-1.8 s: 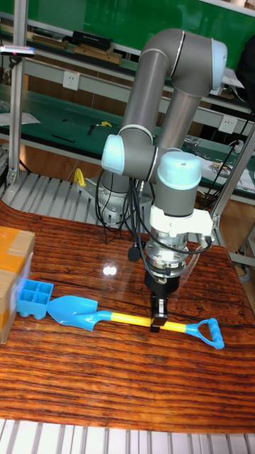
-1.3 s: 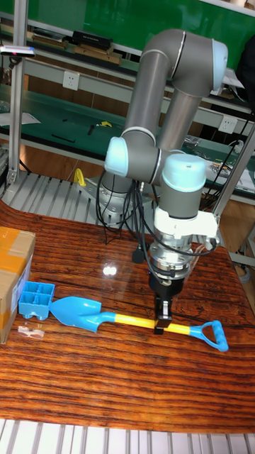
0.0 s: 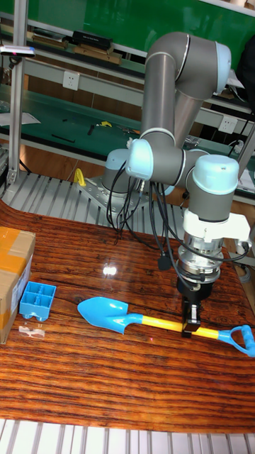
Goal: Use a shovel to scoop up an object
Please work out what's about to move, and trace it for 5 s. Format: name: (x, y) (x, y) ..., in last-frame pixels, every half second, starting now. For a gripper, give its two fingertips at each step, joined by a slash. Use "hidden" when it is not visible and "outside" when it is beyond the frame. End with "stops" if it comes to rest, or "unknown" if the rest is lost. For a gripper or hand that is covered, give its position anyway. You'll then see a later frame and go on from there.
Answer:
blue and yellow toy shovel: (163, 324) (163, 323) (163, 322) (164, 322) (168, 325) (171, 329) (172, 324) (172, 318) (170, 316) (168, 314) (167, 313)
black two-finger gripper: (186, 336)/(186, 326) (185, 335)/(186, 325) (185, 335)/(186, 325) (185, 335)/(186, 325) (189, 339)/(190, 329) (193, 342)/(194, 332) (194, 337)/(195, 326) (195, 330)/(195, 319) (193, 327)/(193, 317) (192, 325)/(192, 315) (190, 324)/(190, 314)

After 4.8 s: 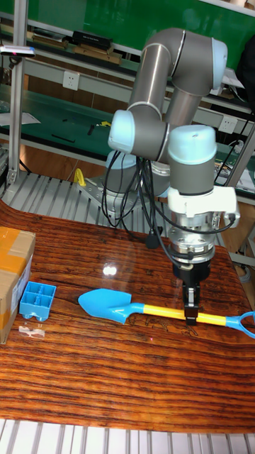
blue and yellow toy shovel: (167, 312) (166, 314) (164, 316) (159, 315) (151, 314) (146, 313) (142, 312) (138, 312) (140, 312) (138, 311) (135, 311)
black two-finger gripper: (191, 323)/(191, 313) (189, 325)/(189, 315) (187, 326)/(187, 316) (182, 325)/(181, 315) (174, 322)/(173, 312) (169, 321)/(168, 311) (163, 320)/(163, 311) (160, 320)/(159, 310) (161, 320)/(161, 311) (159, 319)/(159, 310) (156, 318)/(155, 309)

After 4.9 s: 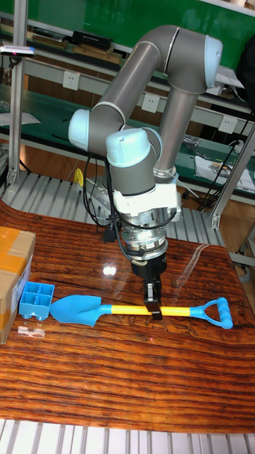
blue and yellow toy shovel: (136, 311) (128, 310) (121, 310) (121, 310) (121, 311) (121, 311) (118, 311) (116, 311) (116, 311) (120, 312) (129, 314)
blue toy building block: (37, 301) (33, 307) (29, 312) (30, 311) (30, 311) (30, 311) (29, 312) (28, 314) (28, 314) (30, 312) (35, 307)
black two-finger gripper: (157, 318)/(157, 309) (149, 318)/(148, 309) (142, 318)/(142, 309) (142, 318)/(142, 309) (142, 319)/(142, 310) (142, 319)/(142, 310) (140, 319)/(140, 310) (137, 320)/(137, 310) (137, 320)/(137, 310) (141, 321)/(141, 311) (151, 323)/(151, 314)

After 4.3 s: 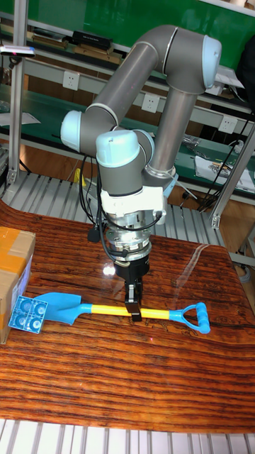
blue and yellow toy shovel: (116, 311) (126, 313) (135, 315) (143, 317) (149, 318) (156, 319) (158, 319) (160, 318) (161, 318) (158, 318) (156, 318)
blue toy building block: (28, 314) (33, 309) (38, 304) (42, 301) (46, 303) (49, 304) stops
black two-finger gripper: (137, 320)/(137, 310) (147, 322)/(147, 313) (157, 325)/(157, 315) (164, 327)/(164, 317) (172, 327)/(171, 318) (179, 328)/(178, 319) (181, 328)/(180, 318) (183, 327)/(182, 317) (184, 326)/(183, 317) (181, 327)/(180, 317) (178, 327)/(177, 317)

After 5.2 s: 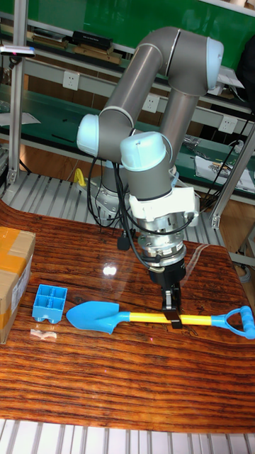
blue and yellow toy shovel: (155, 318) (148, 319) (142, 319) (135, 320) (129, 320) (124, 320) (120, 320) (117, 320) (111, 318) (107, 317) (108, 318)
blue toy building block: (49, 304) (46, 304) (42, 303) (39, 302) (38, 301) (37, 299) (38, 296) (38, 293) (39, 291) (40, 290) (43, 289)
black two-finger gripper: (177, 327)/(176, 317) (171, 327)/(170, 317) (164, 327)/(163, 318) (158, 328)/(157, 318) (152, 328)/(151, 319) (146, 329)/(146, 319) (143, 329)/(143, 320) (139, 329)/(139, 320) (133, 328)/(134, 319) (129, 327)/(130, 318) (130, 329)/(131, 320)

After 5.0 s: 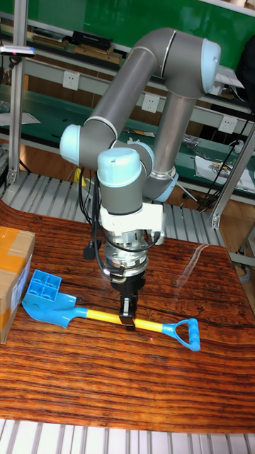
blue and yellow toy shovel: (108, 318) (110, 319) (112, 320) (115, 319) (119, 316) (124, 312) (124, 308) (121, 304) (121, 301) (118, 298) (116, 298)
blue toy building block: (43, 289) (45, 289) (48, 289) (52, 287) (58, 281) (63, 275) (65, 269) (64, 265) (68, 262) (67, 260) (64, 260)
black two-finger gripper: (130, 329)/(131, 320) (132, 330)/(133, 321) (134, 332)/(135, 323) (137, 332)/(138, 323) (141, 329)/(143, 320) (146, 326)/(148, 317) (146, 323)/(148, 314) (143, 320)/(145, 310) (143, 317)/(145, 308) (140, 315)/(142, 306) (138, 315)/(140, 306)

